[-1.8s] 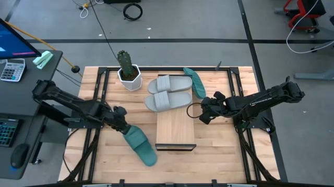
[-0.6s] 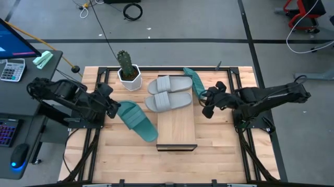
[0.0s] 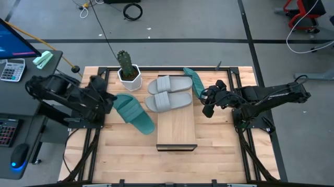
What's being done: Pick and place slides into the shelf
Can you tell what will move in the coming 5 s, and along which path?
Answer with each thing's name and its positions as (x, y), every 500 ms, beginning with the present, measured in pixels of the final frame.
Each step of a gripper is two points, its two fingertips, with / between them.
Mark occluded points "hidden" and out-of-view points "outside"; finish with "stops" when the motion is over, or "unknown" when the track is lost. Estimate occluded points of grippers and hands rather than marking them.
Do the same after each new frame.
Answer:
teal slide sandal: (133, 113) (142, 112) (150, 111) (154, 109) (156, 106) (158, 104) (160, 103) (161, 102) (160, 99) (166, 87) (181, 80)
robot's left gripper: (117, 97)/(117, 98) (123, 95)/(124, 96) (134, 94)/(134, 95) (141, 89)/(142, 90) (144, 86)/(144, 88) (147, 84)/(147, 85) (150, 81)/(150, 82) (150, 80)/(150, 82) (149, 71)/(150, 78) (142, 66)/(144, 72) (134, 51)/(137, 56)
robot's right gripper: (198, 99)/(201, 94) (187, 97)/(188, 93) (178, 93)/(177, 87) (168, 96)/(166, 89) (159, 93)/(158, 86) (156, 92)/(156, 85) (153, 91)/(154, 86) (153, 89)/(153, 87) (153, 86)/(153, 85) (159, 73)/(160, 71) (189, 63)/(190, 62)

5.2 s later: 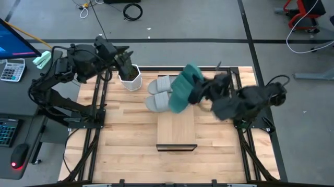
teal slide sandal: (185, 88) (176, 105) (177, 121) (174, 115) (170, 113) (168, 111) (166, 113) (163, 121) (161, 127) (161, 128) (164, 126)
robot's left gripper: (130, 47)/(134, 51) (127, 59)/(130, 63) (128, 75)/(130, 78) stops
robot's right gripper: (194, 74)/(196, 73) (182, 94)/(184, 93) (187, 113)/(189, 112) (184, 100)/(186, 99) (176, 106)/(178, 106) (175, 97)/(177, 96) (176, 104)/(177, 104) (168, 112)/(169, 112) (168, 118)/(169, 117) (167, 117)/(169, 116) (173, 113)/(175, 113)

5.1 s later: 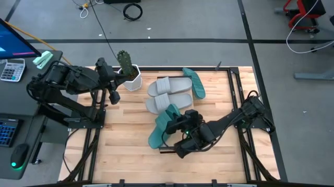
teal slide sandal: (164, 126) (168, 131) (171, 135) (174, 139) stops
wooden shelf with black frame: (177, 113) (178, 116) (179, 118) (181, 121) stops
grey slide sandal: (169, 86) (169, 89) (169, 92) (169, 95) stops
grey slide sandal: (169, 103) (169, 106) (170, 109) (171, 112) stops
robot's left gripper: (128, 76)/(129, 78) (128, 77)/(129, 78) (128, 77)/(129, 78) (128, 77)/(129, 78) (128, 77)/(129, 78) (128, 77)/(129, 78) (123, 84)/(123, 85) (126, 108)/(126, 109) (129, 130)/(129, 131) (134, 139)/(134, 140) (139, 135)/(139, 137)
robot's right gripper: (174, 113)/(176, 113) (186, 118)/(188, 118) (189, 124)/(191, 125) (190, 128)/(193, 128) (191, 130)/(198, 131) (198, 133)/(203, 134) (196, 116)/(200, 116) (196, 114)/(200, 112) (199, 119)/(202, 117) (205, 124)/(209, 122) (205, 122)/(209, 120)

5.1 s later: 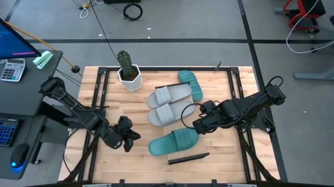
robot's left gripper: (140, 136)/(141, 137) (142, 136)/(143, 138) (148, 147)/(149, 149) (151, 143)/(152, 144) (156, 139)/(157, 140) (155, 144)/(156, 144) (159, 136)/(160, 136) (161, 134)/(162, 134) (161, 135)/(161, 136) (160, 137)/(160, 137) (162, 132)/(163, 132)
robot's right gripper: (205, 122)/(209, 120) (208, 123)/(211, 121) (216, 127)/(219, 124) (208, 122)/(211, 120) (200, 121)/(203, 118) (194, 120)/(197, 118) (190, 120)/(193, 118) (190, 124)/(193, 122) (194, 131)/(197, 128) (199, 132)/(201, 130) (191, 135)/(192, 133)

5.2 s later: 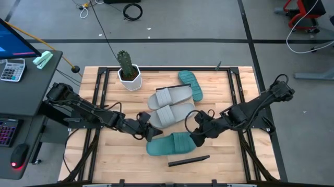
teal slide sandal: (172, 144) (172, 144) (172, 144) (171, 144) (174, 143) (184, 145) (185, 146) stops
robot's right gripper: (190, 137)/(192, 135) (185, 140)/(188, 138) (184, 139)/(187, 137) (185, 138)/(186, 138) (188, 137)/(188, 137) (201, 141)/(201, 141) (203, 147)/(203, 147) (201, 145)/(202, 144) (199, 141)/(200, 139) (196, 137)/(198, 135) (194, 135)/(195, 134)

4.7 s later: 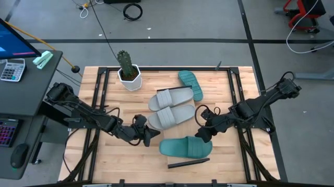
robot's left gripper: (160, 132)/(160, 133) (160, 135)/(160, 135) (165, 138)/(165, 138) (162, 133)/(163, 133) (162, 128)/(162, 128) (161, 128)/(162, 128) (163, 131)/(163, 131) (162, 136)/(162, 136) (163, 140)/(163, 140) (161, 143)/(161, 144) (161, 140)/(162, 142)
robot's right gripper: (195, 136)/(197, 135) (192, 129)/(193, 128) stops

